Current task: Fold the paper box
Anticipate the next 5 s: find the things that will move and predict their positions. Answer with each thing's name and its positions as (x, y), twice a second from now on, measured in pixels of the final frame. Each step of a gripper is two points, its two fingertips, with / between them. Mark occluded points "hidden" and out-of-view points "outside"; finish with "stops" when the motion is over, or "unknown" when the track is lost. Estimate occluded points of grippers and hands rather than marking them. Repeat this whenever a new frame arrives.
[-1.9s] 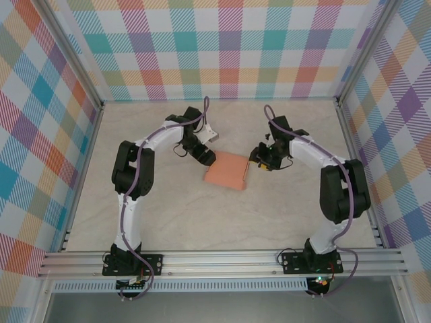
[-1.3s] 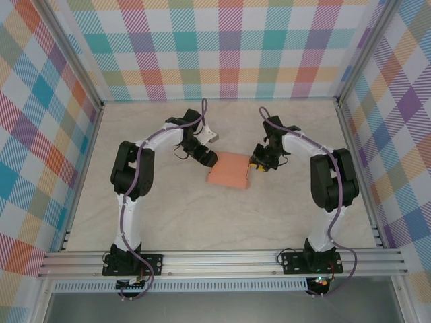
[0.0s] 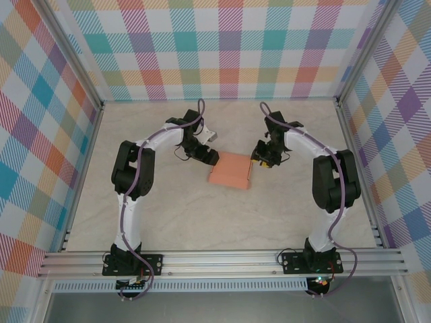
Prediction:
robot's right gripper: (254, 161)/(260, 164) (251, 161)/(254, 162) (252, 162)/(255, 164) (254, 165)/(254, 165) (258, 172)/(258, 172) (251, 161)/(255, 163) (252, 164)/(254, 165) (254, 164)/(254, 164) (259, 169)/(259, 169) (263, 164)/(272, 170) (275, 162)/(287, 168)

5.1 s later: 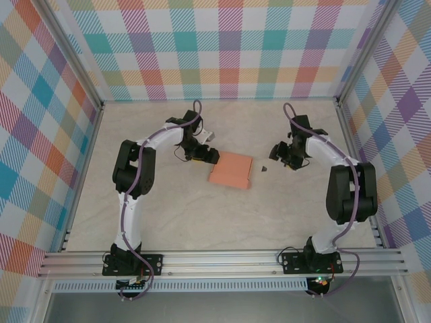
robot's left gripper: (201, 161)/(215, 163) (198, 163)/(212, 163) (197, 165)/(211, 163) (204, 165)/(214, 164) (204, 164)/(216, 163) (209, 165)/(220, 165) (209, 164)/(217, 165) (206, 165)/(212, 165) (205, 166)/(210, 165) stops
robot's right gripper: (272, 159)/(284, 165) (255, 160)/(265, 151) (258, 177)/(262, 165) (257, 171)/(261, 160) (261, 169)/(266, 158) (260, 166)/(266, 155) (257, 167)/(262, 155) (254, 173)/(258, 160) (254, 180)/(257, 164) (251, 176)/(249, 160) (242, 169)/(239, 154)

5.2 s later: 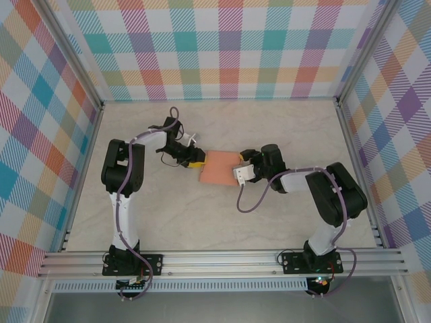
salmon-pink paper box: (221, 168) (215, 170) (212, 172) (211, 172) (211, 172) (211, 170) (211, 168) (211, 166) (210, 164) (207, 160) (207, 159)
robot's left gripper: (201, 166)/(206, 163) (199, 165)/(204, 162) (198, 164)/(203, 161) (187, 155)/(194, 150) (184, 148)/(193, 147) (194, 159)/(200, 159) (194, 158)/(197, 157) (194, 158)/(196, 156) (194, 158)/(196, 156) stops
robot's right gripper: (242, 169)/(240, 156) (236, 176)/(233, 162) (232, 180)/(228, 169) (229, 176)/(228, 167) (237, 179)/(239, 164) (240, 175)/(245, 161) (240, 173)/(244, 159) (242, 139)/(255, 140) (231, 164)/(238, 178) (228, 154)/(233, 167) (227, 153)/(232, 167)

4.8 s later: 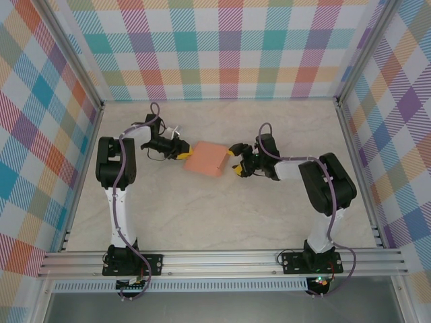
salmon-pink paper box: (207, 159) (207, 160) (207, 161) (209, 160) (216, 154) (224, 147) (233, 149) (240, 156) (241, 158) (243, 158) (243, 161)
robot's left gripper: (191, 156)/(193, 154) (192, 156)/(194, 154) (192, 156)/(194, 154) (192, 156)/(194, 154) (192, 157)/(195, 154) (174, 130)/(187, 130) (179, 133)/(197, 145) (206, 160)/(216, 183) (215, 158)/(221, 177) (222, 156)/(226, 172) (218, 153)/(225, 171)
robot's right gripper: (228, 153)/(232, 166) (225, 149)/(230, 163) (223, 154)/(228, 167) (222, 156)/(228, 169) (220, 158)/(223, 165) (232, 156)/(235, 164) (246, 145)/(249, 154) (254, 152)/(256, 161) (254, 156)/(256, 165) (256, 156)/(257, 165) (255, 160)/(257, 169)

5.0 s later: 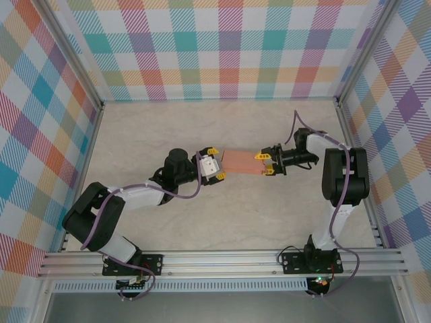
salmon-pink paper box: (243, 161) (243, 162) (240, 165) (241, 167) (241, 165) (240, 164) (239, 163) (238, 162) (238, 162) (235, 163) (232, 164)
robot's left gripper: (218, 153)/(225, 171) (223, 159)/(227, 172) (224, 156)/(230, 176) (227, 162)/(230, 176) (224, 167)/(228, 179) (222, 162)/(226, 173) (221, 164)/(224, 174) (221, 165)/(224, 175) (221, 166)/(224, 176) (221, 163)/(224, 173) (222, 161)/(225, 170)
robot's right gripper: (255, 160)/(257, 169) (256, 160)/(258, 169) (253, 162)/(255, 172) (252, 161)/(256, 173) (261, 153)/(267, 167) (269, 150)/(277, 162) (263, 148)/(271, 150) (256, 146)/(263, 143) (255, 149)/(259, 146) (252, 150)/(253, 149) (251, 154)/(252, 154)

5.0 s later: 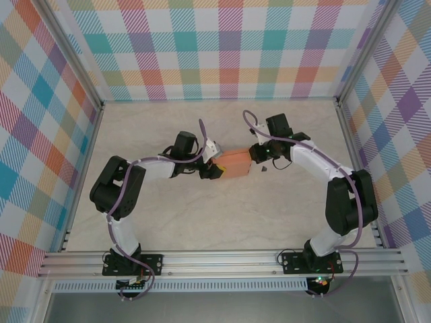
robot's left gripper: (222, 161)/(225, 170) (222, 162)/(226, 170) (224, 163)/(227, 171) (224, 164)/(227, 173) (224, 164)/(227, 172) (224, 164)/(227, 172) (225, 165)/(228, 173) (226, 165)/(229, 174) (222, 159)/(229, 178) (191, 142)/(207, 159) (195, 158)/(207, 172)
robot's right gripper: (251, 154)/(252, 154) (250, 154)/(251, 153) (250, 154)/(251, 154) (250, 159)/(254, 159) (253, 159)/(270, 157) (254, 140)/(263, 161) (244, 151)/(250, 172) (246, 155)/(250, 167) (248, 157)/(251, 167) stops

